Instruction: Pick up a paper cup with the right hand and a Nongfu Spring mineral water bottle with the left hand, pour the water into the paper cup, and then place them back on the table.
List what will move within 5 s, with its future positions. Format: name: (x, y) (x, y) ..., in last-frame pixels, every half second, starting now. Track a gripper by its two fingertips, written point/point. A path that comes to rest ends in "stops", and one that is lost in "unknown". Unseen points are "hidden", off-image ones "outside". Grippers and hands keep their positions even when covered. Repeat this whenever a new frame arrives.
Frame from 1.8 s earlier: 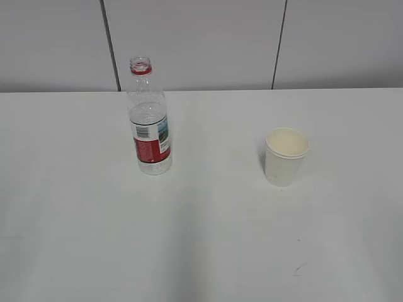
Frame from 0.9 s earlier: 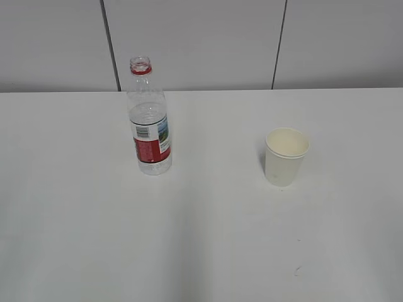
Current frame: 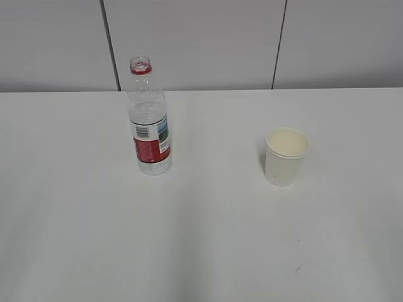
robot's left gripper: outside outside outside outside (48, 106)/(78, 111) (77, 135)/(103, 141) (92, 148)/(117, 155) (94, 150)/(124, 160) (95, 148)/(124, 157) (97, 145)/(126, 154) (120, 141)/(147, 151)
robot's right gripper: outside outside outside (395, 75)/outside (335, 105)/(370, 95) (302, 141)/(331, 131) (295, 191)/(321, 180) (275, 184)/(306, 173) (263, 170)/(294, 159) (263, 172)/(287, 163) (263, 172)/(286, 163)

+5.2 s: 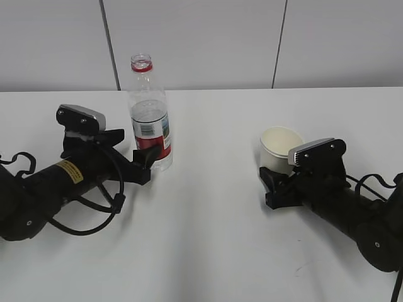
clear water bottle with red label: (150, 117) (150, 116) (149, 115) (148, 111) (149, 100) (156, 99) (169, 108) (174, 111) (173, 113) (173, 116) (173, 118)
white paper cup: (280, 156) (275, 155) (264, 153) (250, 154) (246, 157) (239, 160) (231, 162) (227, 166) (226, 174) stops
robot's left gripper: (129, 137)/(154, 147) (144, 129)/(167, 139) (148, 134)/(166, 142) (148, 133)/(164, 141) (141, 112)/(158, 124) (144, 109)/(158, 127) (154, 107)/(164, 128) (154, 101)/(161, 123) (151, 97)/(156, 119) (151, 96)/(155, 119) (151, 96)/(153, 118)
robot's right gripper: (263, 172)/(286, 163) (259, 172)/(281, 162) (248, 169)/(269, 156) (235, 173)/(253, 155) (233, 178)/(251, 160) (224, 182)/(240, 164) (220, 184)/(235, 165) (217, 189)/(232, 169) (218, 197)/(231, 176) stops

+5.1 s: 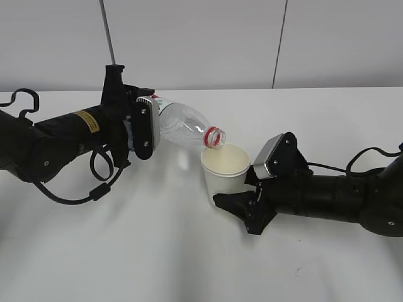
clear water bottle with red label: (173, 119) (171, 120) (171, 120) (172, 118) (172, 117) (172, 115) (173, 113) (172, 113) (170, 105) (159, 89) (149, 89)
white paper cup: (225, 176) (223, 179) (223, 180) (222, 182) (222, 183) (222, 183) (222, 184) (222, 183) (225, 172) (245, 140) (266, 120)
robot's left gripper: (151, 96)/(153, 118) (150, 95)/(150, 117) (150, 90)/(150, 112) (150, 89)/(150, 110) (150, 88)/(150, 110) (151, 85)/(150, 107) (151, 84)/(150, 105) (151, 84)/(151, 105) (145, 84)/(150, 105) (143, 91)/(160, 107) (140, 106)/(159, 115)
robot's right gripper: (217, 198)/(230, 178) (216, 202)/(228, 181) (215, 205)/(227, 183) (215, 206)/(227, 183) (215, 206)/(227, 184) (216, 207)/(227, 184) (216, 207)/(227, 185) (216, 207)/(227, 184) (216, 197)/(228, 176) (228, 154)/(247, 138) (253, 134)/(276, 123)

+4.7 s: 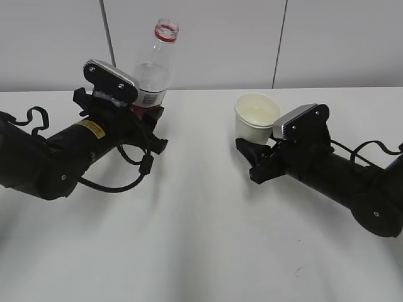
clear water bottle with red label: (151, 82) (148, 93) (154, 107) (161, 117) stops
white paper cup: (257, 124) (273, 117) (274, 124) (271, 133) (270, 138) stops
robot's left gripper: (140, 98)/(159, 110) (142, 116)/(161, 123) (150, 125)/(167, 131) (161, 137)/(178, 144) (163, 138)/(180, 145) (160, 145)/(182, 156) (117, 145)/(142, 155) (71, 137)/(98, 144) (53, 133)/(81, 139) (39, 129)/(68, 136) (19, 133)/(50, 140)
robot's right gripper: (240, 142)/(261, 129) (259, 132)/(282, 122) (257, 143)/(280, 134) (257, 148)/(279, 139) (255, 153)/(278, 144) (256, 156)/(285, 145) (281, 159)/(312, 151) (330, 150)/(362, 149) (332, 138)/(363, 137) (348, 134)/(381, 132) (351, 127)/(383, 124)

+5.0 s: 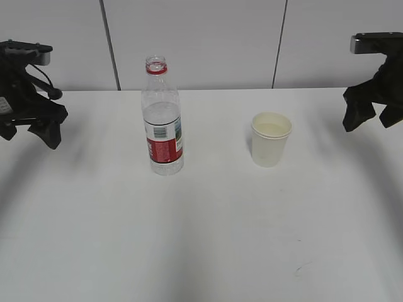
robot's left gripper: (18, 133)/(50, 140) outside/(28, 133) outside outside outside outside outside stops
robot's right gripper: (351, 127)/(382, 123) (359, 127)/(392, 123) (384, 155)/outside (399, 193)/outside outside outside outside outside outside stops

